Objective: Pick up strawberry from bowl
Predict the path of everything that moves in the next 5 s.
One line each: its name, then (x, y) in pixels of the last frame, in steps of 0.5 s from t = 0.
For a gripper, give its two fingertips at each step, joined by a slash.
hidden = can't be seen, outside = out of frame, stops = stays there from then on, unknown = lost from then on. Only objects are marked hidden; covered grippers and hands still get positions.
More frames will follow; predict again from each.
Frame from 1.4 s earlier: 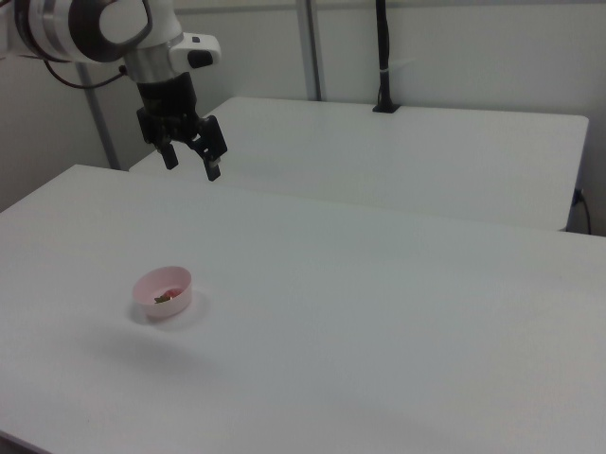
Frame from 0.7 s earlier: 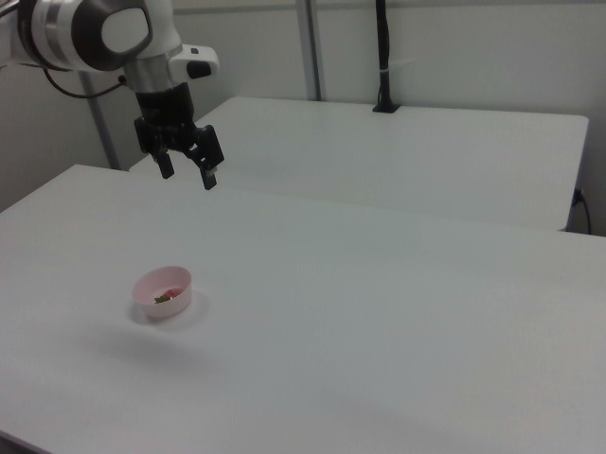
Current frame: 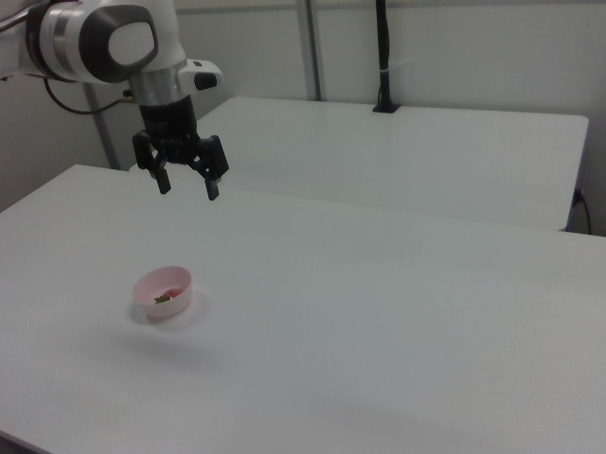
red strawberry: (169, 298) (169, 298) (169, 298) (169, 298) (169, 298) (169, 298) (169, 298) (169, 298) (169, 298) (174, 294) (179, 291)
gripper: (214, 198)/(169, 192) (212, 209)/(171, 202) (192, 218)/(166, 202) (185, 222)/(164, 205) (177, 238)/(167, 216) (177, 274)/(180, 252) (167, 291)/(169, 274) (163, 296)/(164, 281) (167, 304)/(168, 289) (170, 300)/(170, 294) (171, 294)/(171, 291)

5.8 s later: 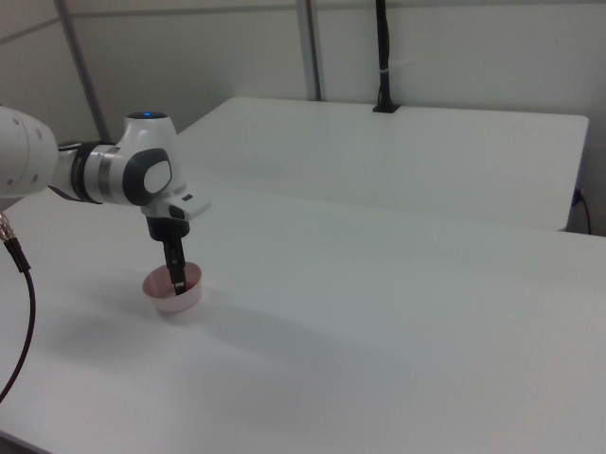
red strawberry: (180, 291) (182, 291) (180, 294) (183, 293) (186, 291) (197, 294) (209, 297) (215, 299) (209, 300) (205, 300) (202, 299)
pink bowl: (172, 287) (174, 288) (173, 288) (175, 288) (177, 288) (189, 289) (201, 290) (207, 291) (202, 293) stops
gripper: (182, 294)/(181, 282) (178, 300)/(187, 282) (164, 305)/(172, 294) (174, 301)/(175, 300) (180, 286)/(180, 286) (193, 294)/(187, 294) (227, 287)/(191, 296) (240, 287)/(201, 301) (240, 286)/(202, 299) (222, 277)/(185, 289) (219, 291)/(183, 301)

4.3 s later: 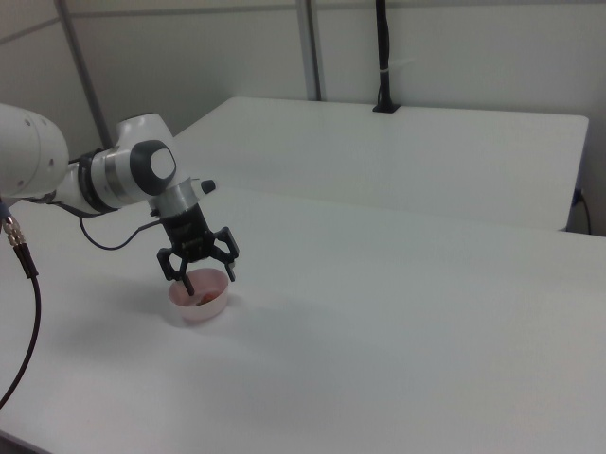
red strawberry: (205, 301) (203, 300) (200, 299) (210, 295) (238, 287) (269, 289) (307, 320) (343, 348) stops
gripper: (233, 280)/(195, 293) (217, 286)/(181, 296) (213, 299)/(194, 304) (217, 296)/(199, 300) (225, 275)/(207, 278) (303, 286)/(284, 287) (353, 320)/(334, 320) (365, 337)/(335, 336) (363, 303)/(320, 298) (272, 216)/(233, 205) (245, 209)/(208, 197)

